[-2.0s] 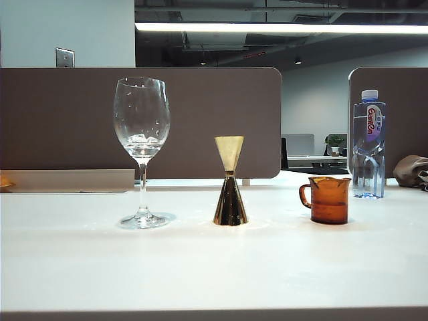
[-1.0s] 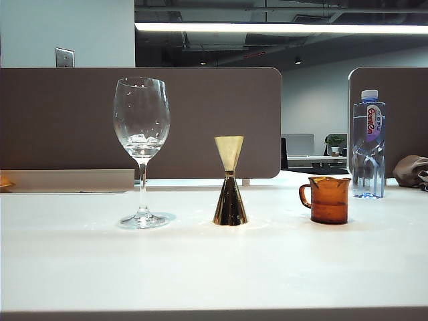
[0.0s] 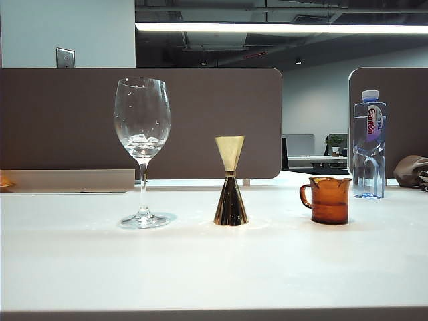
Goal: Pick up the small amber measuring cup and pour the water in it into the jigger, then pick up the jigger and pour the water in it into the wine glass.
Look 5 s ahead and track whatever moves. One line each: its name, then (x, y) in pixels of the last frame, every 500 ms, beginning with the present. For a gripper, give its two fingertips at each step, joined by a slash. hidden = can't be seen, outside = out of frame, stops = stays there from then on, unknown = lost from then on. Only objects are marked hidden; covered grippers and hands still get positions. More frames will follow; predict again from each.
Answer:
robot's right gripper: outside outside outside outside outside outside outside outside (396, 36)/(407, 38) (364, 139)/(380, 141) (344, 186)/(370, 189)

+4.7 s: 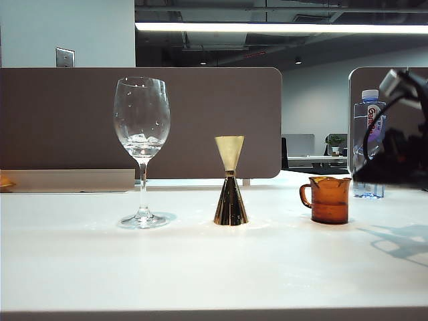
small amber measuring cup: (328, 200) (328, 200) (328, 200) (328, 200) (324, 198) (318, 198) (302, 160) (281, 128) (250, 123) (243, 118) (243, 106)
robot's right gripper: (355, 178)/(371, 180) (341, 194)/(369, 197) (319, 203)/(350, 204) (312, 204)/(340, 205) (312, 202)/(333, 202) (307, 201)/(326, 201) (297, 155)/(317, 154) (266, 131)/(285, 128) (245, 128)/(259, 116) (239, 131)/(251, 114) (241, 115)/(248, 94)

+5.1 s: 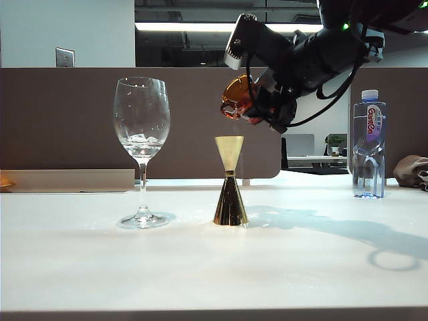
small amber measuring cup: (243, 100) (239, 92) (238, 90) (238, 88) (285, 110) (309, 166) (316, 200) stops
robot's right gripper: (241, 112)/(249, 90) (236, 106)/(241, 83) (237, 107)/(238, 81) (236, 100)/(235, 73) (282, 107)/(304, 101) (302, 181)/(327, 183) (303, 203)/(328, 204) (285, 143)/(329, 149) (225, 148)/(268, 155) (204, 168)/(236, 173) (206, 178)/(224, 181)

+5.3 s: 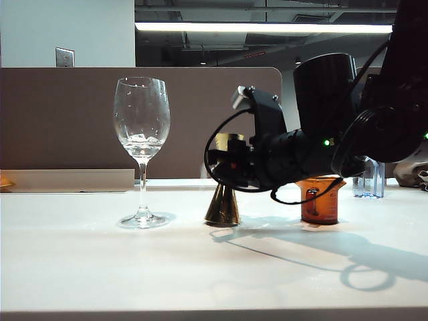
gold jigger: (225, 181) (221, 138) (209, 91) (193, 79) (194, 80) (195, 80) (192, 69) (184, 27) (196, 28) (229, 69) (235, 135)
robot's right gripper: (210, 176)/(220, 178) (209, 136)/(215, 137) (189, 83)/(196, 85) (175, 83)/(180, 81) (177, 81)/(181, 77) (180, 91)/(181, 85) (178, 77)/(179, 71) (169, 31)/(168, 24) (163, 17)/(163, 9) (213, 89)/(218, 86) (222, 144)/(228, 144)

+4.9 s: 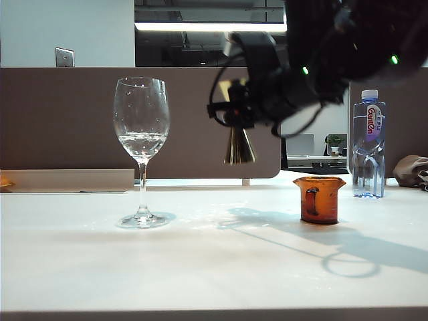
gold jigger: (237, 122) (232, 164) (233, 180) stops
robot's right gripper: (223, 119)/(230, 119) (216, 162)/(223, 163) (222, 175)/(230, 176) (202, 183)/(235, 185) (222, 173)/(264, 175) (321, 99)/(328, 100) (367, 103)/(370, 103) (421, 117)/(424, 117) outside outside outside

